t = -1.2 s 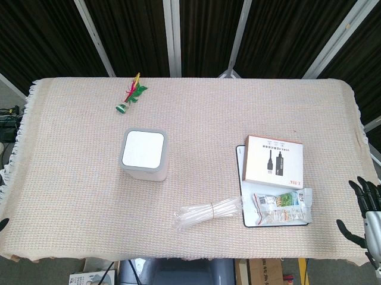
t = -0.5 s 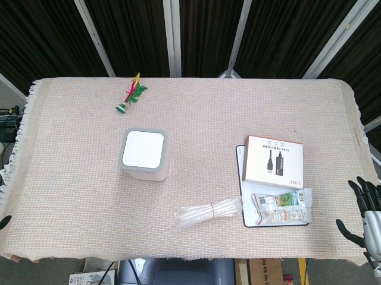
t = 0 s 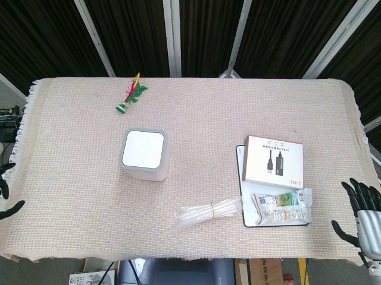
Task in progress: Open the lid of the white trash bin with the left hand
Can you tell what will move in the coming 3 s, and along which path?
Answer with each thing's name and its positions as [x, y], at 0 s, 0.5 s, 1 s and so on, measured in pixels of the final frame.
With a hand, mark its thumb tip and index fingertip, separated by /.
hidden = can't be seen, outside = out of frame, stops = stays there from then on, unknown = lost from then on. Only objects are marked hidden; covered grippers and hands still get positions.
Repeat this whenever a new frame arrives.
left robot hand: [24, 202]/[15, 164] [68, 185]/[74, 158] [107, 175]/[122, 156] [129, 178]/[143, 161] [130, 175]/[143, 155] [92, 181]/[99, 147] [30, 214]/[23, 178]
right robot hand: [333, 221]/[343, 183] [331, 221]/[340, 183] [331, 221]/[341, 183] [333, 220]/[344, 182] [334, 221]/[343, 182] [331, 223]/[339, 183] [329, 224]/[334, 185]

